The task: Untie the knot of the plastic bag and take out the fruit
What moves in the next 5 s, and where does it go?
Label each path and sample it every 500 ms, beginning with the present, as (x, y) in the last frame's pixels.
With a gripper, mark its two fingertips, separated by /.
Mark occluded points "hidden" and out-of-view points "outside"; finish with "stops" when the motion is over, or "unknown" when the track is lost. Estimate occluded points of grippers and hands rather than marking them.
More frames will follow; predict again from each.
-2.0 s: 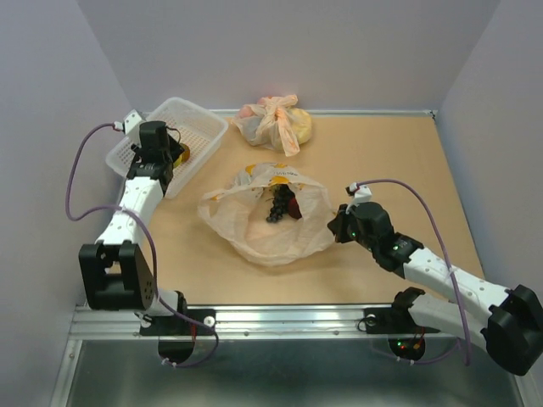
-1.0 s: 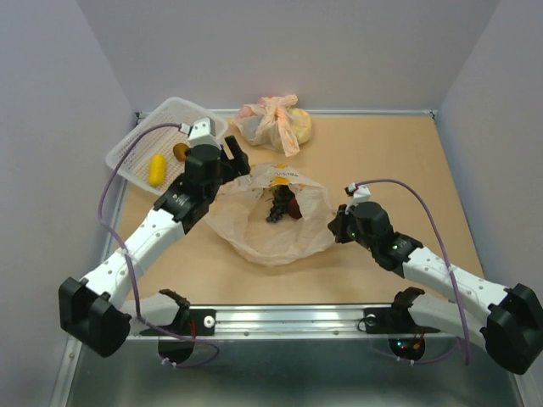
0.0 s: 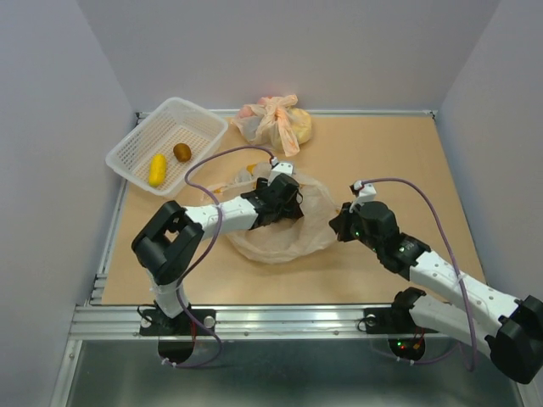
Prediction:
untied translucent plastic bag: (271, 213) (275, 213) (273, 215) (274, 210) (277, 213) (273, 215) (272, 216) (272, 216) (275, 216) (278, 214) (283, 215)
long yellow fruit: (157, 169) (157, 169) (157, 169) (157, 169) (157, 169) hidden hidden hidden (147, 176) stops
bunch of dark grapes: hidden hidden (287, 209) (290, 211) (289, 201) (242, 124) hidden hidden (158, 157) stops
robot's left gripper: (266, 202)/(287, 207) (273, 207)/(286, 210) (281, 218)/(282, 218) (280, 223)/(282, 224) (284, 203)/(286, 204) (225, 126)/(227, 125) (158, 141)/(178, 130) (185, 140)/(210, 131) (269, 196)/(292, 196) (284, 207)/(308, 204) (293, 207)/(314, 204)
robot's right gripper: (329, 221)/(329, 221) (329, 221)/(329, 221) (331, 219)/(331, 219) (337, 204)/(337, 204) (334, 207)/(334, 207) (331, 213)/(331, 213) (328, 215)/(328, 215) (330, 214)/(330, 214) stops

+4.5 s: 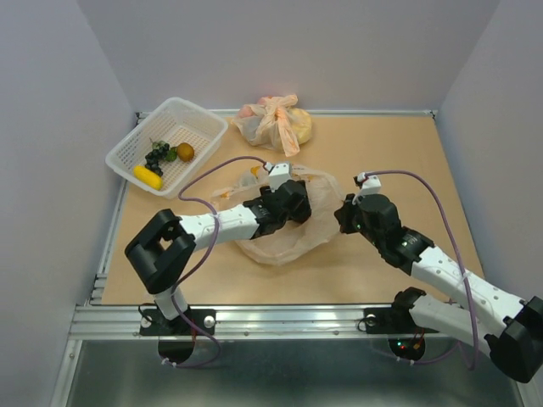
dark red round fruit: (301, 213) hidden hidden hidden hidden hidden (179, 162) hidden (182, 165) stops
robot's left gripper: (283, 207)/(306, 205) (293, 207)/(314, 204) (287, 212)/(308, 211) (279, 207)/(302, 208) (206, 147)/(229, 138) (152, 150)/(171, 137) (145, 154)/(167, 140) (199, 151)/(228, 146) (235, 202)/(265, 203) (241, 220)/(269, 221) (252, 223)/(252, 223)

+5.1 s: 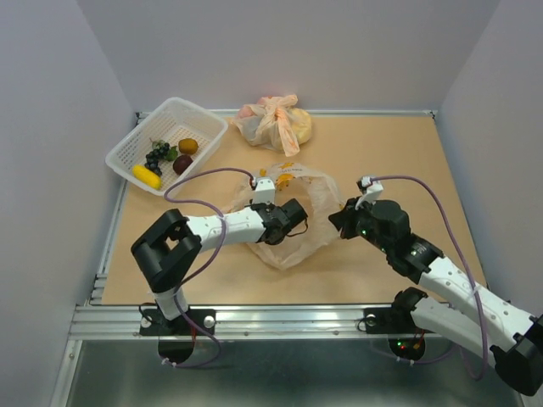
untied translucent plastic bag: (283, 215) (298, 209) (288, 215) (287, 218) (292, 219) (286, 222) (285, 223) (287, 224) (288, 226) (286, 231) (285, 233)
yellow lemon: hidden hidden (293, 223) (293, 223) (293, 223) (296, 223) (293, 225) (294, 228) (292, 233) (286, 243) (282, 219)
robot's left gripper: (254, 221)/(254, 221) (277, 205)/(277, 205) (260, 225)/(260, 225) (254, 218)/(256, 217) (239, 208)/(260, 205) (277, 204)/(299, 211) (294, 201)/(313, 209) (291, 212)/(308, 221) (293, 217)/(310, 225) (285, 229)/(303, 236) (292, 215)/(310, 223)
robot's right gripper: (328, 215)/(328, 215) (329, 218)/(329, 218) (331, 225)/(331, 225) (331, 222)/(331, 222) (332, 221)/(332, 221) (335, 225)/(335, 225) (338, 230)/(338, 230) stops

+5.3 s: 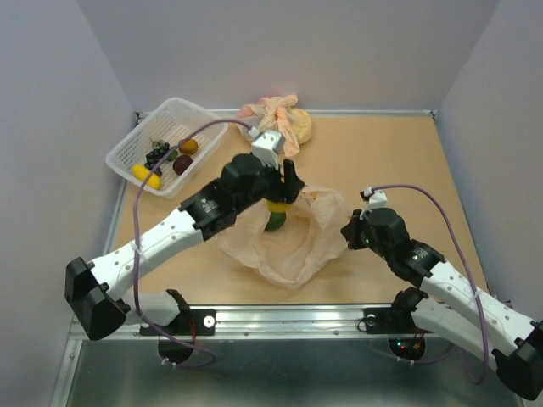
untied translucent plastic bag: (284, 233) (283, 232) (283, 232) (283, 232) (285, 232) (285, 228) (282, 219) (284, 220) (285, 223) (287, 221) (298, 214)
yellow lemon: (279, 200) (225, 161) (182, 156) (177, 167) (171, 177) (170, 178) (169, 179) (170, 179) (170, 179) hidden (169, 179)
robot's left gripper: (284, 177)/(303, 184) (188, 121)/(206, 112) (159, 135)/(181, 121) (205, 142)/(230, 136) (296, 210)/(319, 223) (272, 211)/(295, 223) (269, 205)/(289, 214) (276, 209)/(295, 218) (283, 182)/(306, 192) (170, 147)/(193, 139) (153, 164)/(171, 155)
robot's right gripper: (341, 229)/(341, 229) (340, 229)/(340, 229) (339, 230)/(339, 230) (339, 228)/(339, 228) (339, 226)/(339, 226) (340, 225)/(340, 225) (340, 226)/(340, 226) (340, 226)/(340, 226) (341, 225)/(341, 225) (345, 215)/(345, 215) (353, 198)/(353, 198)

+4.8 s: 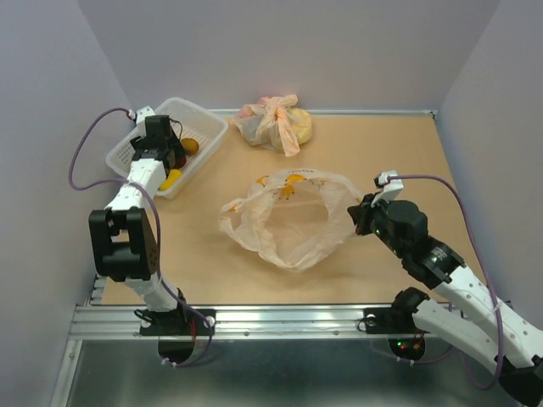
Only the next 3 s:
untied translucent plastic bag: (290, 219) (329, 208) (396, 197) (434, 209) (450, 225) stops
brown kiwi: (189, 146) (191, 144) (196, 138) stops
dark red round fruit: (176, 159) (180, 156) (189, 150) stops
robot's left gripper: (154, 160)/(173, 151) (147, 156)/(169, 144) (125, 139)/(154, 124) (97, 201)/(130, 184) (77, 250)/(110, 234) (61, 267)/(93, 248) (60, 265)/(90, 245)
robot's right gripper: (348, 207)/(348, 207) (381, 173)/(381, 173) (448, 180)/(449, 181) (424, 181)/(460, 192) (406, 197)/(439, 194) (426, 208)/(457, 205) (424, 208)/(455, 205)

